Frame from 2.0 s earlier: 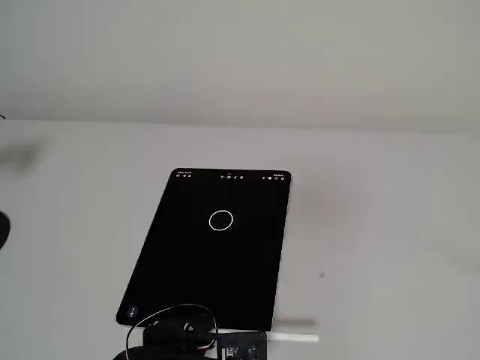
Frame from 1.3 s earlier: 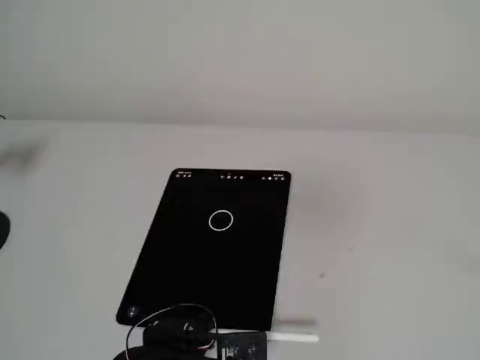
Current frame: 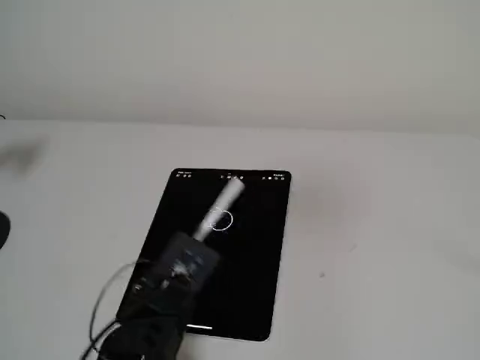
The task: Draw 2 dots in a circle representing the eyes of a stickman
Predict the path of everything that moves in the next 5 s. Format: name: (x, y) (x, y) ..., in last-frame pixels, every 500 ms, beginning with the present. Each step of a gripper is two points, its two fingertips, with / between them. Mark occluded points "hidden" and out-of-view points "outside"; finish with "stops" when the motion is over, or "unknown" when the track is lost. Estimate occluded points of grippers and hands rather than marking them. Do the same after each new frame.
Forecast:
white stylus: (209, 223) (206, 189) (206, 169) (209, 170) (212, 172) (214, 173) (214, 174) (216, 165) (220, 159) (219, 169) (224, 165)
black robot gripper: (185, 249)/(193, 254) (195, 221)/(204, 223) (203, 204)/(212, 204) (207, 204)/(216, 204) (211, 205)/(220, 204) (213, 205)/(222, 204) (213, 205)/(222, 205) (213, 199)/(222, 200) (213, 194)/(222, 195) (216, 202)/(225, 202) (219, 200)/(228, 200)

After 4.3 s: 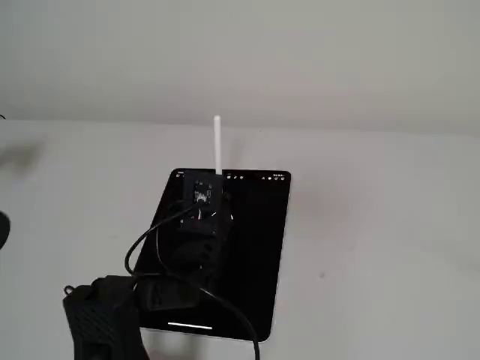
white stylus: (218, 166) (220, 172) (231, 156) (242, 147) (246, 178) (218, 262) (244, 305) (251, 323) stops
black robot gripper: (215, 200)/(224, 200) (218, 205)/(227, 205) (221, 191)/(230, 192) (220, 178)/(228, 182) (200, 188)/(203, 197) (167, 270)/(169, 279) (201, 308)/(203, 317) (209, 326)/(210, 335) stops

